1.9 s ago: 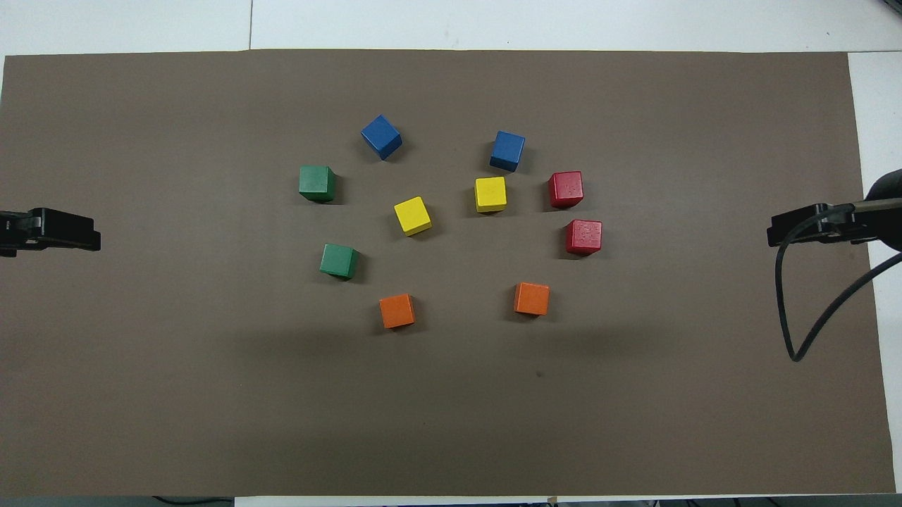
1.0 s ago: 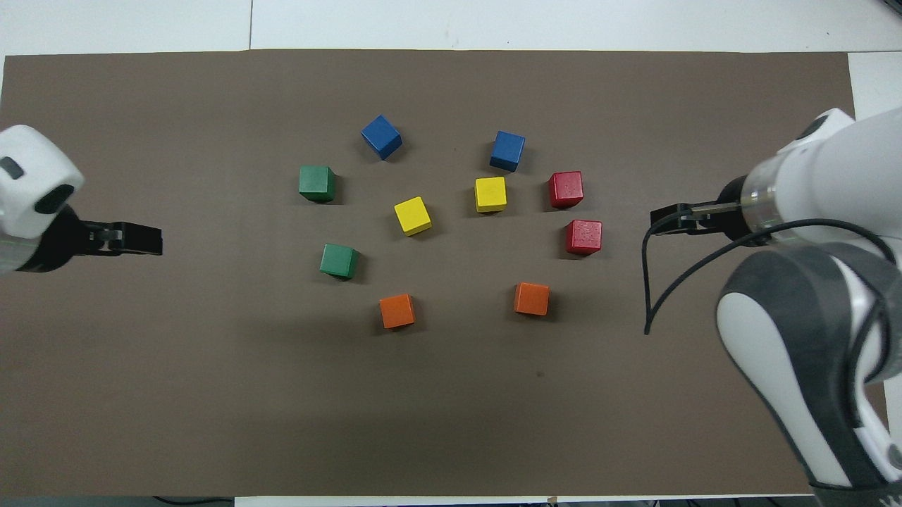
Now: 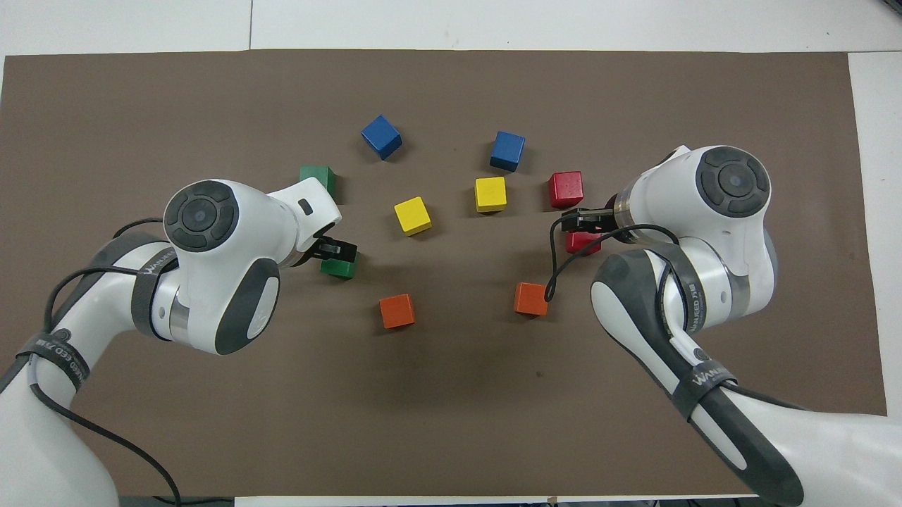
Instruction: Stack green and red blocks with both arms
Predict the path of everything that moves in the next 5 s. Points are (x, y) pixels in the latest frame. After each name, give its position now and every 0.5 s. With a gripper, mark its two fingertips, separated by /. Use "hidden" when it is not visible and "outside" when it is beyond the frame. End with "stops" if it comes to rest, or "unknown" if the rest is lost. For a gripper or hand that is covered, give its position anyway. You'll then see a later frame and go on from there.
green block: (338, 261) (338, 261) (338, 261) (322, 254) (226, 226) (138, 250) (115, 259) (121, 259) stops
red block: (584, 237) (584, 237) (587, 235) (655, 207) (735, 195) (727, 210) (722, 221) stops
robot's left gripper: (342, 249)/(291, 239) (372, 256)/(325, 245) (367, 264)/(322, 252) (349, 257)/(322, 250) (234, 220)/(203, 219) (121, 252)/(91, 252) (129, 257)/(101, 258) (136, 257)/(97, 257) (135, 213)/(81, 209) (288, 180)/(235, 183) (332, 177)/(283, 178)
robot's right gripper: (625, 226)/(573, 225) (616, 227)/(566, 225) (593, 230)/(553, 229) (677, 187)/(646, 190) (743, 186)/(713, 189) (738, 203)/(709, 202) (733, 213)/(704, 212) (736, 219)/(696, 217) (773, 195)/(717, 195) (664, 166)/(605, 162) (608, 151)/(555, 142)

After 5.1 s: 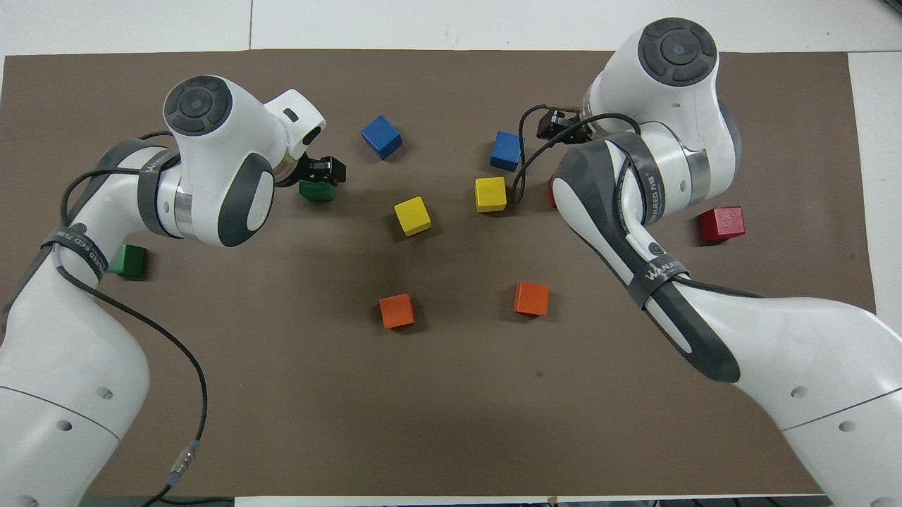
green block: (317, 183) (317, 183) (306, 183) (160, 187) (91, 222) (91, 238) (97, 247) stops
red block: (565, 189) (565, 189) (565, 189) (565, 189) (590, 173) (691, 167) (740, 178) (740, 193) (739, 207) (737, 214) (736, 215)
robot's left gripper: (332, 177)/(283, 178) (336, 177)/(289, 178) (324, 179)/(297, 179) (185, 177)/(153, 176) (93, 226)/(62, 221) (110, 242)/(81, 236) (114, 249)/(85, 243) (116, 254)/(80, 246) (108, 248)/(57, 236) (50, 214)/outside (40, 216)/outside
robot's right gripper: (607, 152)/(554, 140) (595, 167)/(545, 160) (590, 180)/(541, 181) (589, 187)/(543, 188) (598, 182)/(570, 182) (725, 156)/(691, 161) (768, 171)/(736, 175) (753, 190)/(722, 194) (752, 208)/(721, 211) (756, 212)/(725, 215) (753, 215)/(723, 218)

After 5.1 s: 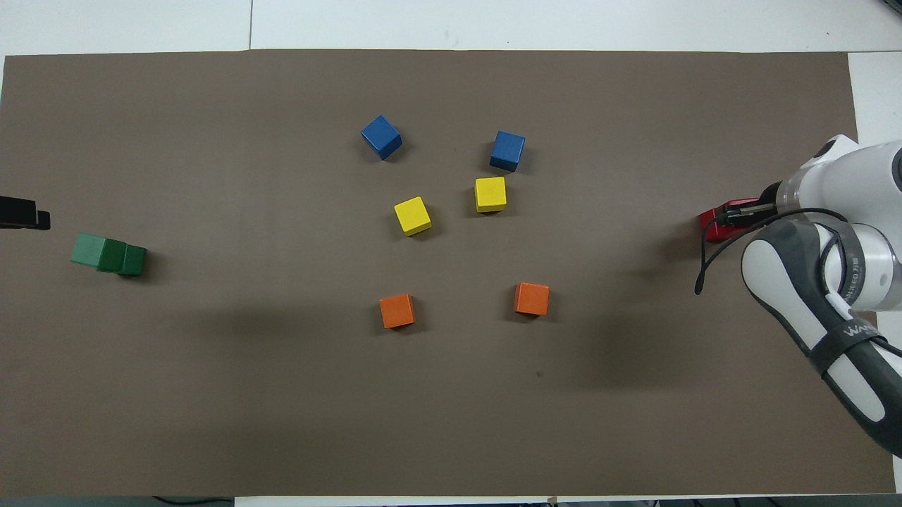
robot's left gripper: (39, 221)/outside (44, 231)/outside (71, 229)/outside (72, 227)/outside (65, 221)/outside (68, 218)/outside (67, 209)/outside stops
robot's right gripper: (753, 216)/(723, 218) (753, 217)/(723, 219) (757, 217)/(727, 221) (757, 216)/(727, 221) (753, 213)/(723, 218) (752, 213)/(722, 219) (754, 213)/(711, 220) (761, 210)/(709, 219) (783, 189)/(720, 192) (855, 215)/(776, 218) (866, 219)/(785, 222)

